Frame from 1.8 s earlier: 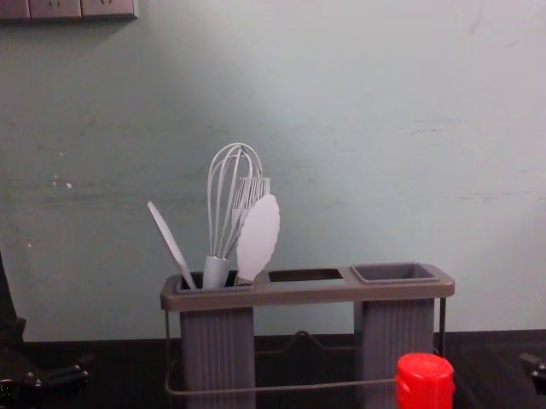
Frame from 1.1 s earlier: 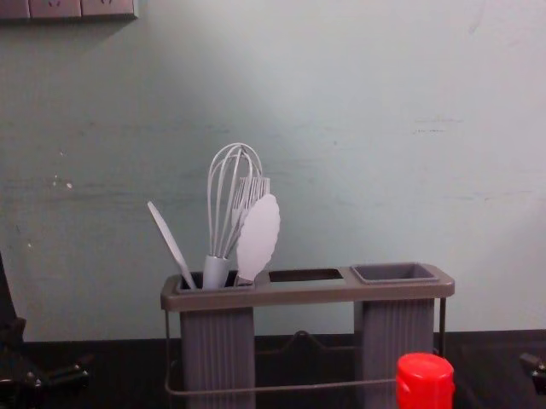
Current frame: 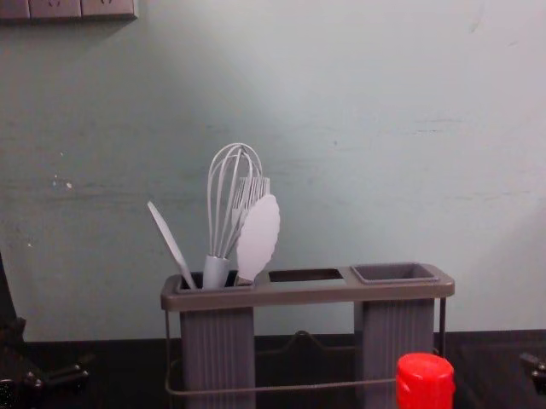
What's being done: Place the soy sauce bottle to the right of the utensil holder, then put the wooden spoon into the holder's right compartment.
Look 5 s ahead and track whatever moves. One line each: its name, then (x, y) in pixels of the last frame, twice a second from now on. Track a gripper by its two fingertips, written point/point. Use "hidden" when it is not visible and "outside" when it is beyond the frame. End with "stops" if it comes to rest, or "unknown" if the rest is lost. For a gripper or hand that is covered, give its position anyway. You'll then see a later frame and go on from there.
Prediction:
soy sauce bottle with red cap: (425, 392) (425, 392) (425, 392) (425, 392) (425, 392) (425, 392) (427, 390) (430, 386) (460, 373) (513, 353) (522, 350)
robot's right gripper: (530, 365)/outside outside (541, 407)/outside outside outside/(489, 384) outside/(446, 373) outside/(431, 372) (385, 404)/(416, 377) (421, 349)/(445, 330) (506, 287)/(529, 274) (507, 295)/(530, 285)

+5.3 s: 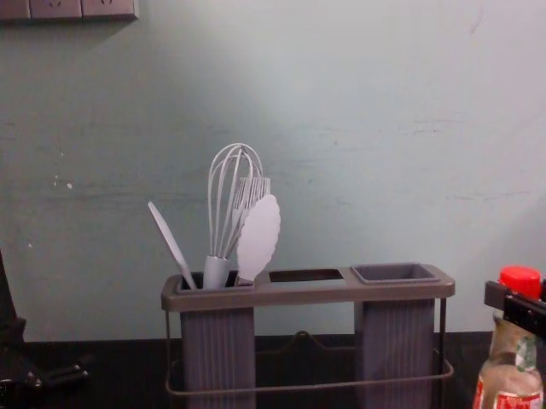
soy sauce bottle with red cap: (512, 352) (498, 349) (492, 350) (485, 352) stops
robot's right gripper: (492, 293)/(513, 284) (481, 290)/(502, 283) (475, 287)/(495, 281) (464, 285)/(505, 275) (496, 253)/outside (492, 327)/outside outside/(517, 393) outside/(516, 394) outside/(514, 400) outside outside

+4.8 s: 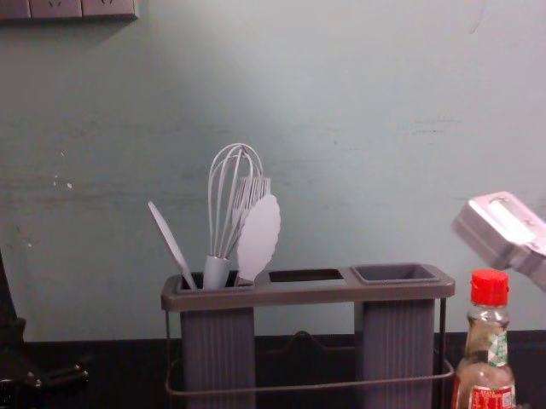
wooden spoon: hidden hidden hidden hidden hidden hidden hidden (444, 402) (474, 364) (485, 333) (490, 307)
robot's right gripper: outside outside outside outside outside outside outside outside/(444, 407) (392, 356)/(445, 323) (406, 261)/(463, 238) (408, 261)/(466, 238)

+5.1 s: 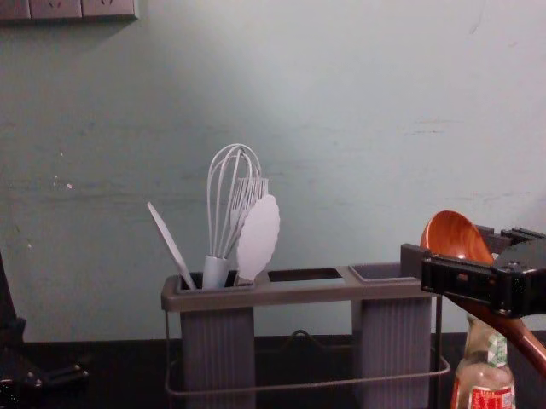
wooden spoon: (491, 302) (457, 259) (426, 214) (401, 164) (383, 144) (372, 151) (370, 177) (374, 216) (374, 225) (374, 233) (375, 242)
robot's right gripper: (408, 261)/(465, 239) (390, 243)/(447, 223) (333, 128)/(390, 113) (327, 75)/(381, 68) (318, 55)/(371, 54) (317, 55)/(369, 59) (325, 95)/(376, 97) (326, 130)/(376, 131) (327, 151)/(377, 151) (330, 159)/(379, 158) (329, 157)/(381, 156)

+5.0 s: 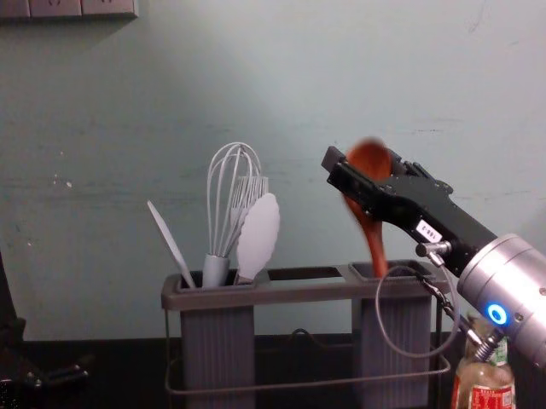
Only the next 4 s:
wooden spoon: (375, 242) (374, 254) (373, 266) (373, 276) stops
robot's right gripper: (329, 157)/(381, 156) (326, 154)/(385, 151) (347, 116)/(412, 102) (415, 129)/(480, 97) (491, 159)/outside (523, 261)/outside (523, 303)/outside (522, 309)/outside (522, 308)/outside

